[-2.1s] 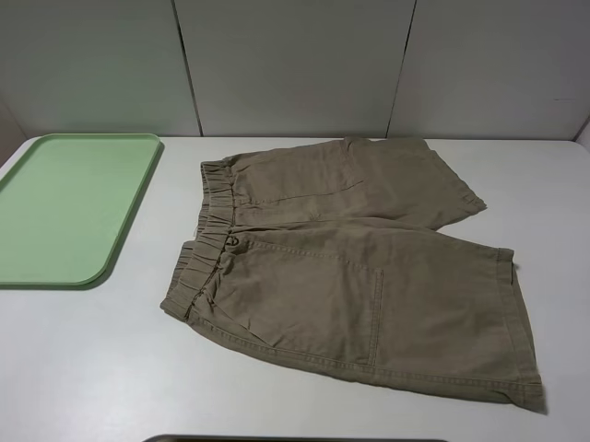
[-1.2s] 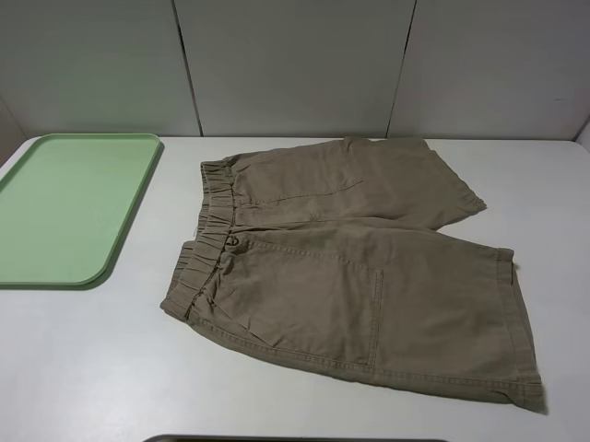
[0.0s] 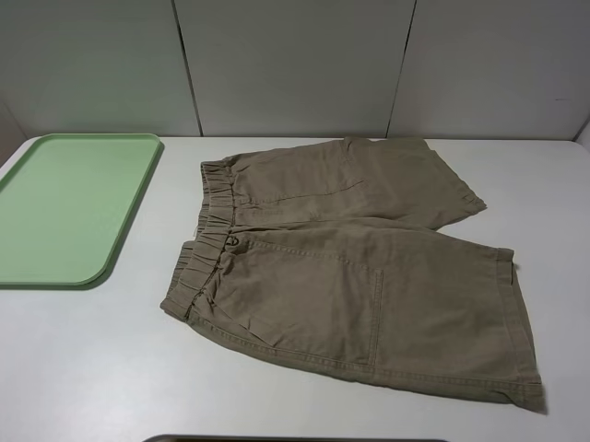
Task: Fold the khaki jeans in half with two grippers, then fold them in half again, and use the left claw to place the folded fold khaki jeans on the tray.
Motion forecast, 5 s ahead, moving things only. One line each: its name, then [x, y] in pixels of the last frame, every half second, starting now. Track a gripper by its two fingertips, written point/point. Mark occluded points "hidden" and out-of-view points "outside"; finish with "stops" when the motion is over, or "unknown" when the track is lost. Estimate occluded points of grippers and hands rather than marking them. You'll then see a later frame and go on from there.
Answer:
left gripper: outside outside outside [25, 251]/[49, 280] [95, 220]/[124, 283] [147, 228]/[154, 313] [162, 240]/[161, 321] [174, 245]/[172, 320] [186, 250]/[183, 319] [186, 249]/[185, 318] [187, 245]/[186, 314]
right gripper: outside outside outside [553, 225]/[588, 177] [506, 268]/[566, 193] [486, 309]/[522, 234] [488, 348]/[507, 269] [480, 364]/[494, 286] [473, 380]/[481, 302] [468, 371]/[478, 297] [474, 408]/[473, 327]

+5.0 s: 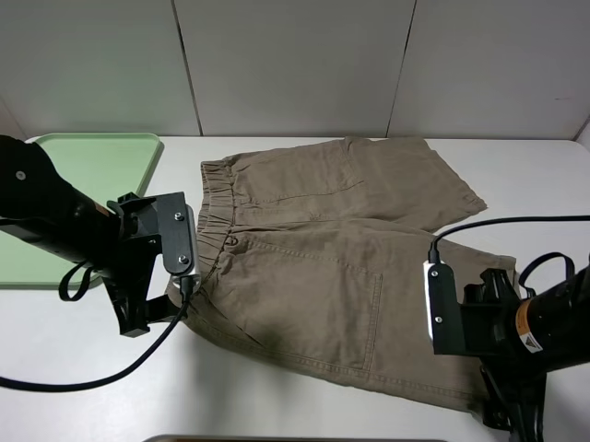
khaki shorts: [358, 272] [358, 272] [358, 272] [358, 271] [357, 270] [357, 269] [357, 268] [357, 268] [351, 266] [341, 249] [331, 213]
left gripper: [187, 245]/[186, 314] [187, 245]/[186, 314] [187, 245]/[186, 314] [187, 246]/[186, 315] [187, 250]/[183, 318] [187, 266]/[168, 331] [189, 284]/[178, 323] [190, 302]/[187, 314] [193, 301]/[191, 308] [198, 275]/[197, 282] [192, 219]/[193, 225]
right gripper: [474, 408]/[473, 327] [467, 405]/[468, 324] [474, 416]/[470, 335] [466, 410]/[462, 346] [460, 401]/[455, 359] [456, 386]/[454, 377] [454, 382]/[453, 374] [451, 378]/[451, 372] [442, 362]/[442, 356] [417, 298]/[418, 292] [413, 221]/[416, 214]

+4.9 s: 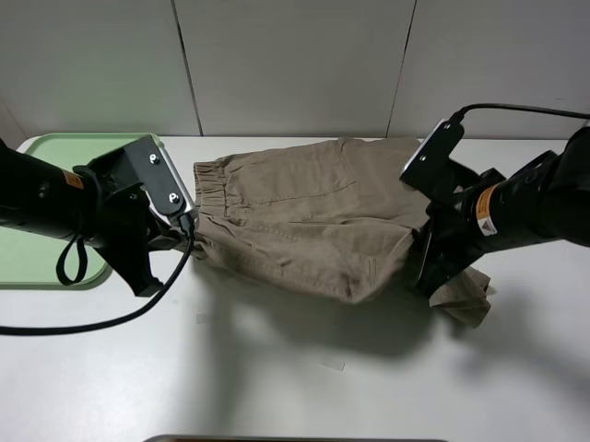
khaki shorts: [332, 224] [325, 191] [316, 178] [311, 169] [309, 162] [308, 170] [307, 179] stops
left gripper: [195, 236]/[195, 242] [186, 174]/[186, 181] [180, 145]/[180, 151] [173, 137]/[173, 143] [164, 114]/[166, 125] [155, 94]/[164, 116] [147, 73]/[163, 106] [84, 13]/[115, 40] outside outside outside
right gripper: [413, 239]/[416, 232] [412, 173]/[414, 166] [404, 138]/[406, 132] [400, 124]/[402, 118] [403, 102]/[404, 91] [396, 95]/[396, 71] [388, 89]/[388, 52] [437, 40]/[427, 9] outside outside outside

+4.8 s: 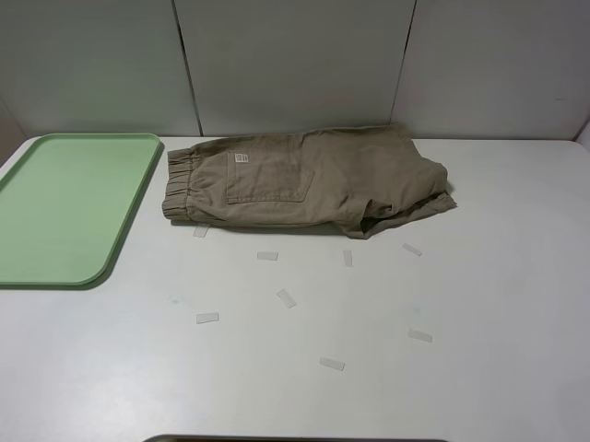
right gripper: outside outside outside outside outside [539, 160]/[574, 163] [474, 157]/[532, 161] [439, 153]/[507, 157] [436, 147]/[493, 148] [420, 153]/[470, 151] [405, 171]/[456, 171]

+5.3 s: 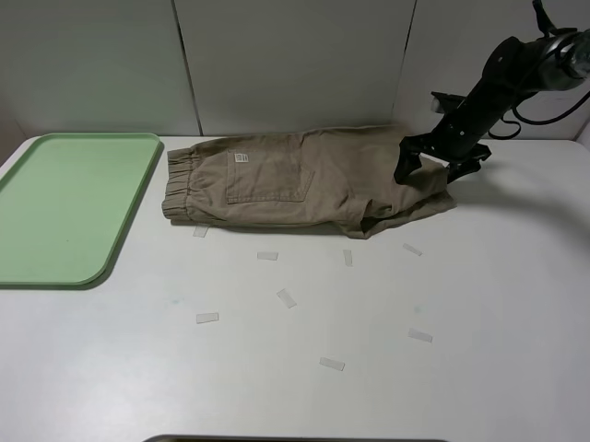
khaki shorts: [307, 180] [302, 185] [297, 189] [314, 202] [396, 222] [372, 219] [337, 214] [329, 214] [318, 211] [309, 210] [307, 208]
right gripper: [397, 181]/[448, 181] [401, 192]/[430, 190] [405, 203]/[411, 199] [427, 220]/[433, 216] [515, 227]/[522, 222] [459, 184]/[466, 180] [380, 168]/[387, 164] [325, 201]/[332, 196] [291, 197]/[297, 192] [257, 190]/[269, 184] [212, 178]/[268, 161]

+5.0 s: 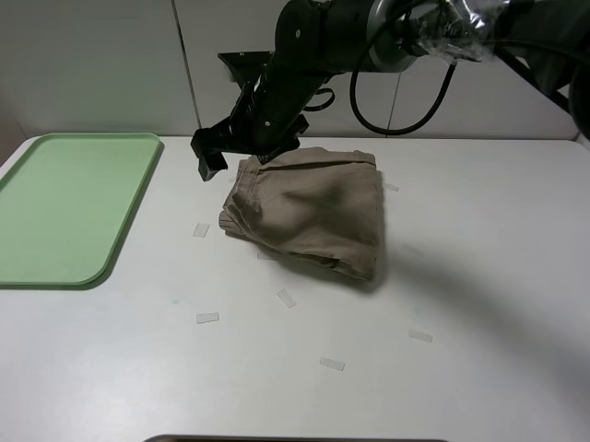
right gripper: [206, 180]/[262, 162] [284, 164]/[337, 144] [392, 164]/[456, 155] [504, 183]/[585, 190] outside outside outside outside outside outside outside

